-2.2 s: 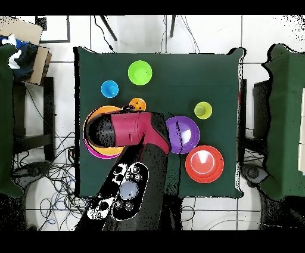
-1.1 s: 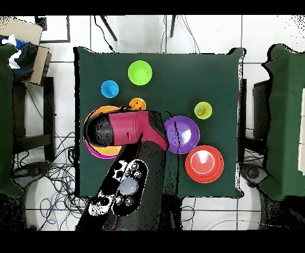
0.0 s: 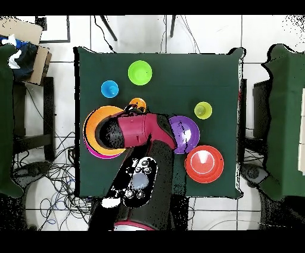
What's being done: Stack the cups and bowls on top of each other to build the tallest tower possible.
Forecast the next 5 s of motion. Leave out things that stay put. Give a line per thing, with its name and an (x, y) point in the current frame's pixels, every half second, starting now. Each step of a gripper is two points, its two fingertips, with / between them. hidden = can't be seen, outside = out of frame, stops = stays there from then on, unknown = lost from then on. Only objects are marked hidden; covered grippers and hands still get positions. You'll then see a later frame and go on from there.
gripper: (146, 107)/(154, 113) (147, 110)/(155, 115) (150, 112)/(159, 117) (152, 113)/(161, 118) (152, 113)/(160, 118) (152, 113)/(160, 118) (149, 113)/(157, 117) (143, 115)/(152, 119) (143, 118)/(151, 121) (143, 117)/(151, 121) (143, 111)/(152, 114)

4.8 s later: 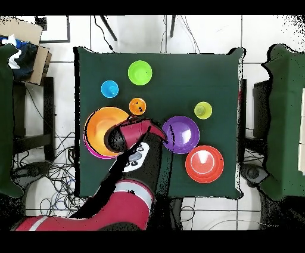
gripper: (144, 116)/(152, 119) (143, 107)/(151, 111) (142, 104)/(151, 108) (142, 105)/(151, 109) (141, 105)/(150, 109) (138, 98)/(147, 102) (137, 92)/(146, 96) (140, 95)/(148, 99) (145, 100)/(153, 104) stops

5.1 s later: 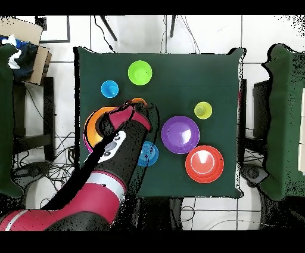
small orange cup: (138, 106) (140, 103) (141, 101) (141, 100) (139, 101) (141, 105) stops
gripper: (143, 101)/(151, 104) (142, 96)/(150, 99) (144, 95)/(151, 98) (143, 95)/(151, 98) (141, 95)/(148, 98) (139, 93)/(147, 97) (139, 94)/(147, 97) (140, 95)/(148, 99) (138, 93)/(146, 97) (135, 91)/(143, 95) (130, 91)/(139, 96)

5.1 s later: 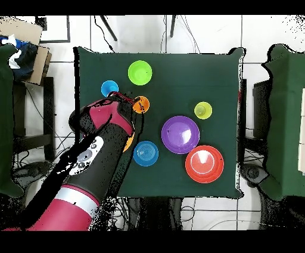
gripper: (130, 91)/(138, 96) (130, 92)/(138, 96) (131, 95)/(139, 99) (133, 98)/(140, 102) (133, 98)/(141, 102) (133, 97)/(140, 101) (135, 96)/(143, 100) (141, 93)/(149, 98) (142, 92)/(149, 97) (139, 92)/(147, 97) (134, 88)/(142, 93)

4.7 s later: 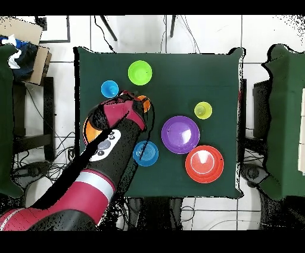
small orange cup: (142, 104) (142, 104) (142, 105) (143, 109) (143, 110) (143, 109) (143, 109) (143, 109) (143, 109) (143, 109) hidden
gripper: (138, 91)/(146, 96) (134, 88)/(141, 92) (132, 87)/(140, 91) (133, 90)/(141, 94) (135, 93)/(142, 99) (134, 90)/(141, 95) (134, 91)/(141, 96) (136, 94)/(144, 100) (139, 96)/(146, 102) (139, 95)/(147, 102) (155, 94)/(162, 101)

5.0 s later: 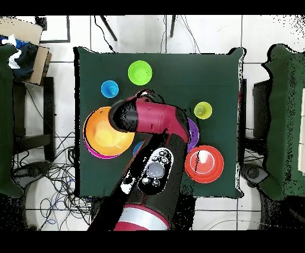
gripper: (157, 95)/(164, 102) (160, 101)/(168, 107) (155, 101)/(163, 107) (162, 101)/(170, 108) (169, 102)/(176, 108) (169, 102)/(177, 108) (175, 102)/(183, 108) (179, 101)/(187, 107) (177, 99)/(185, 105) (181, 98)/(189, 104) (184, 99)/(193, 104)

